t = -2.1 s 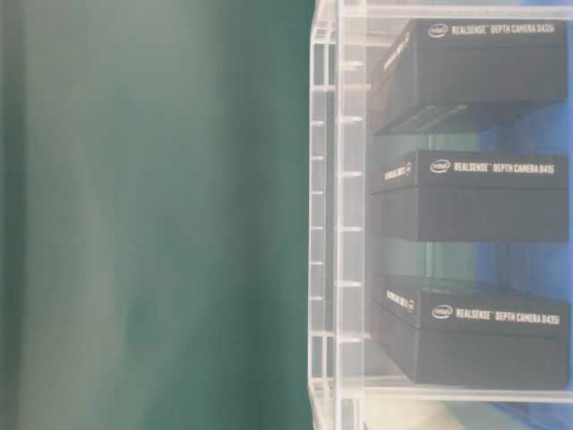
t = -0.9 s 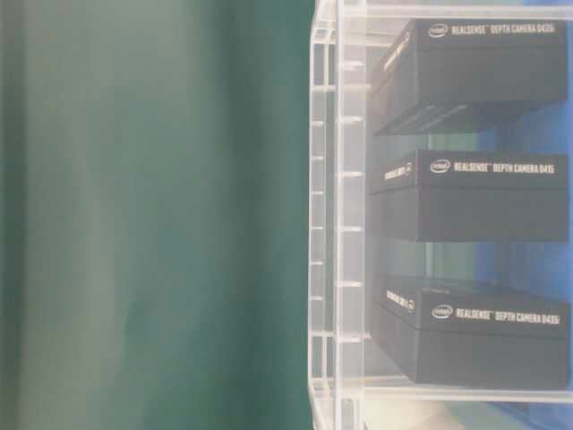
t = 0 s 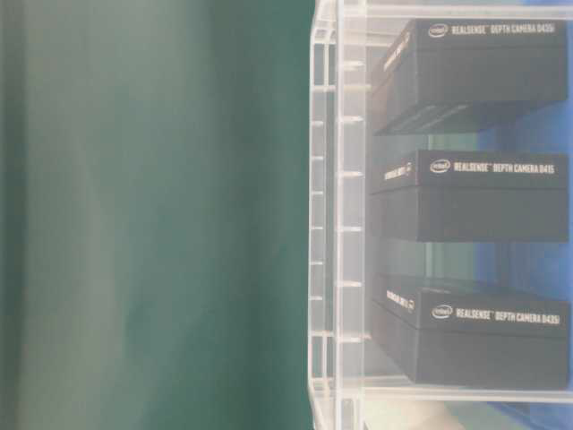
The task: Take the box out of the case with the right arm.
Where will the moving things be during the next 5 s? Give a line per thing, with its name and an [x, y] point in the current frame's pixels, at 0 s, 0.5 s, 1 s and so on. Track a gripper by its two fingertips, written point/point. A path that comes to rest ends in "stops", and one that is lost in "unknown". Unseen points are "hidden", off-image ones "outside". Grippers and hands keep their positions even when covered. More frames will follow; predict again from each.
robot's right gripper: outside outside outside outside outside outside outside outside [199, 71]/outside [215, 250]/[232, 142] [213, 283]/[233, 175]

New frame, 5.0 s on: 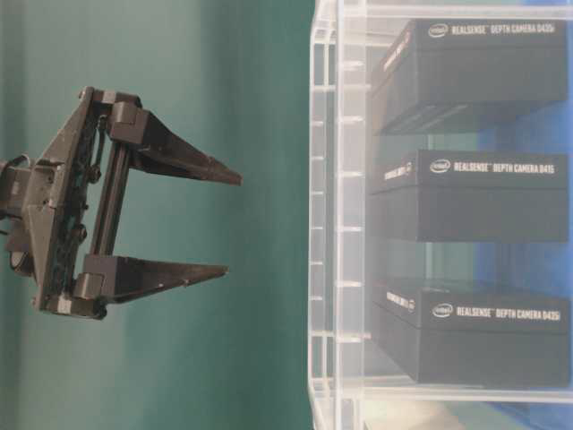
robot's right gripper: [213, 283]/[233, 175] [213, 283]/[232, 175] [217, 274]/[232, 166] [217, 273]/[232, 165] [217, 273]/[232, 165] [219, 272]/[233, 164] [282, 255]/[289, 147] [348, 259]/[359, 152] [406, 266]/[413, 159] [446, 260]/[453, 150] [447, 243]/[452, 167]

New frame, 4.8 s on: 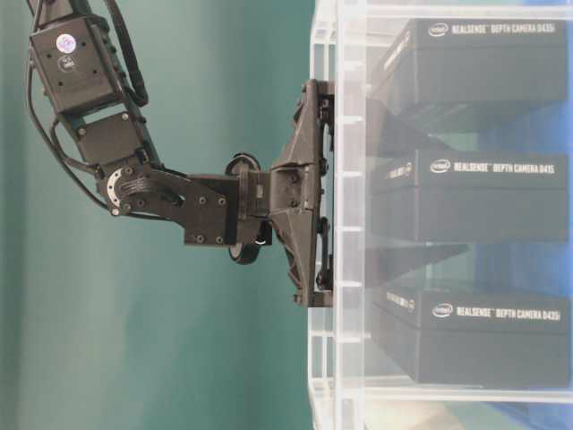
black RealSense D415 box: [473, 196] [468, 195] [353, 191] [197, 183] [169, 185] [141, 186] [141, 186] [141, 186] [141, 185] [141, 183] [140, 181]
robot's right gripper: [447, 260]/[454, 152] [443, 242]/[448, 167] [330, 239]/[335, 166] [196, 229]/[202, 157] [146, 233]/[154, 158] [144, 235]/[153, 159] [144, 235]/[153, 159] [144, 235]/[153, 159] [144, 235]/[153, 159] [143, 235]/[152, 159] [144, 230]/[152, 153]

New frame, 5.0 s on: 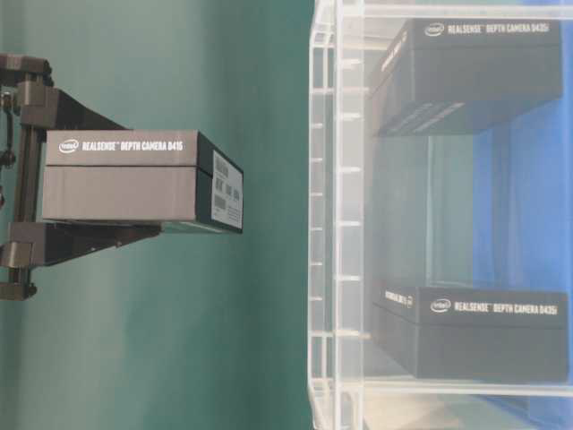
black RealSense D415 box: [141, 181] [117, 161] [96, 133] [78, 96] [100, 89] [271, 108] [472, 114] [544, 112] [551, 140] [552, 145] [552, 145]
robot's right gripper: [144, 230]/[152, 153] [132, 235]/[141, 151] [88, 206]/[99, 90] [41, 179]/[60, 33] [77, 191]/[93, 45] [257, 227]/[268, 80] [500, 247]/[527, 95] outside outside outside [381, 228]/[420, 30]

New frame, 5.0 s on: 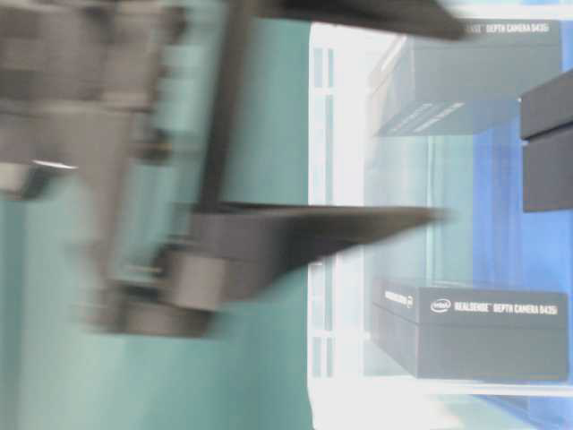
robot's right gripper: [403, 230]/[443, 30] [157, 187]/outside [159, 169]/outside outside outside outside outside outside outside [203, 153]/[228, 59] [199, 338]/[233, 243]

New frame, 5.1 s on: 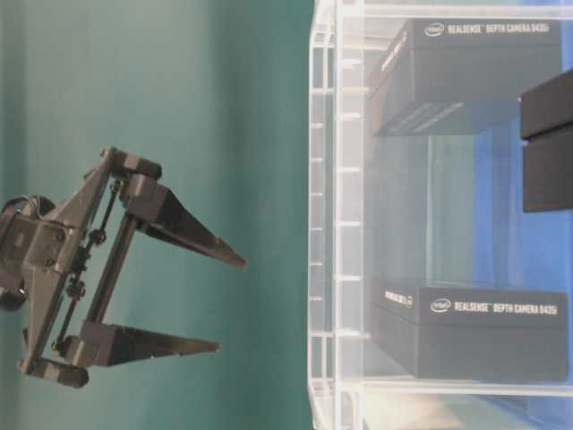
robot's right gripper: [199, 354]/[233, 259] [209, 363]/[243, 267] [209, 363]/[243, 268] [210, 364]/[244, 268] [209, 364]/[243, 268] [211, 365]/[245, 269] [237, 371]/[268, 273] [309, 385]/[334, 285] [397, 386]/[415, 285] [421, 378]/[437, 278] [425, 379]/[443, 284]

